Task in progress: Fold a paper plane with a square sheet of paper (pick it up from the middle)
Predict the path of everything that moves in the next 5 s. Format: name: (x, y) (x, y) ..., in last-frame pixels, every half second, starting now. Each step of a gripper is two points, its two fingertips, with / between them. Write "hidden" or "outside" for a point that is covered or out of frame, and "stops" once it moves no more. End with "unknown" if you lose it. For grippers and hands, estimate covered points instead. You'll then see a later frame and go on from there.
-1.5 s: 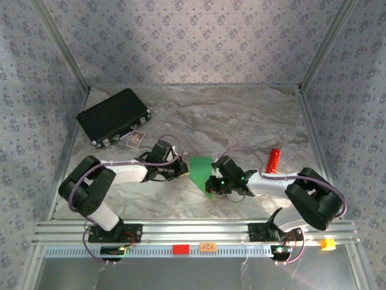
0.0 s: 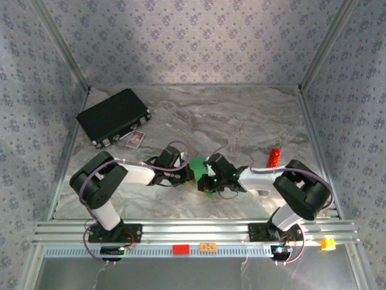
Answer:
robot's left gripper: (194, 178)/(194, 178) (195, 178)/(195, 178) (195, 179)/(195, 179) (195, 178)/(195, 178) (195, 178)/(195, 178) (191, 177)/(193, 176) (185, 174)/(189, 172) stops
robot's right gripper: (198, 188)/(199, 188) (209, 196)/(211, 196) (209, 192)/(211, 192) (204, 194)/(205, 194) (214, 200)/(216, 200) (206, 182)/(212, 183) (207, 179)/(213, 180) (210, 180)/(212, 181) (212, 179)/(214, 180) (208, 178)/(213, 179) (208, 177)/(214, 178)

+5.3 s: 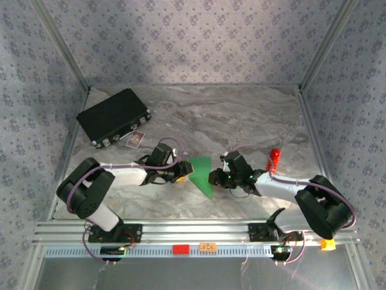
robot's left gripper: (185, 176)/(192, 171) (186, 176)/(194, 171) (190, 173)/(196, 169) (194, 167)/(195, 167) stops
robot's right gripper: (209, 179)/(212, 180) (210, 178)/(210, 178) (212, 178)/(212, 178) (213, 179)/(214, 179) (211, 175)/(220, 177) (209, 175)/(219, 175) (204, 184)/(215, 178) (203, 189)/(210, 182) (206, 186)/(210, 182) stops

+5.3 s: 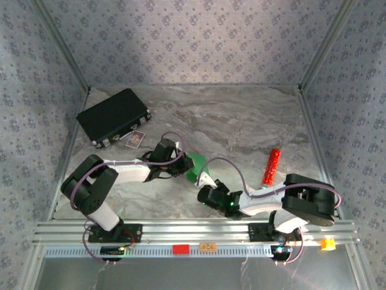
robot's left gripper: (194, 166)/(194, 166) (188, 165)/(195, 160) (184, 162)/(192, 157) (185, 163)/(190, 159) (188, 164)/(189, 163) (197, 165)/(197, 165) (198, 165)/(199, 164) (197, 165)/(198, 164) (197, 162)/(197, 162) (204, 166)/(204, 166) (204, 167)/(204, 167)

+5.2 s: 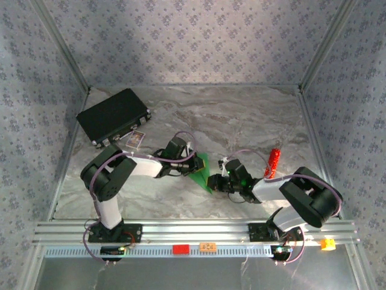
robot's right gripper: (207, 182)/(207, 182) (207, 182)/(207, 182) (207, 182)/(207, 182) (207, 182)/(207, 182) (206, 182)/(208, 183) (208, 185)/(208, 186) (209, 189)/(210, 189) (210, 191)/(211, 191) (211, 194)/(211, 195) (211, 196)/(213, 196) (213, 186)/(213, 186)

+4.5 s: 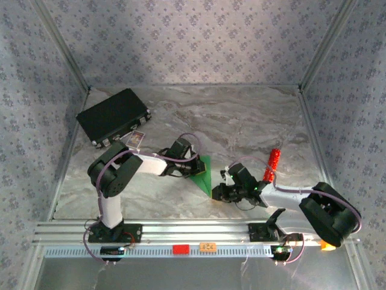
robot's right gripper: (211, 196)/(213, 196) (212, 185)/(213, 186) (202, 182)/(203, 182) (204, 186)/(204, 186) (207, 192)/(208, 192) (209, 197)/(210, 197) (209, 185)/(210, 185) (202, 180)/(203, 180) stops

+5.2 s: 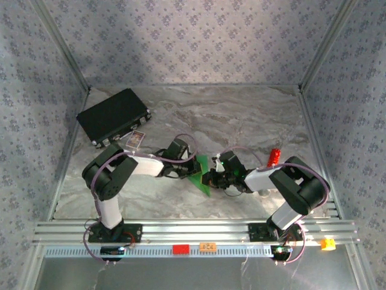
robot's left gripper: (201, 170)/(201, 170) (194, 160)/(194, 160) (189, 153)/(189, 153) (196, 159)/(196, 159) (197, 165)/(197, 165) stops
robot's right gripper: (201, 182)/(201, 182) (202, 182)/(202, 182) (203, 183)/(203, 183) (203, 183)/(204, 184) (205, 184)/(205, 184) (199, 176)/(199, 176) (201, 181)/(201, 181) (206, 188)/(206, 188) (210, 195)/(211, 195) (213, 201)/(214, 201) (218, 196)/(218, 196)

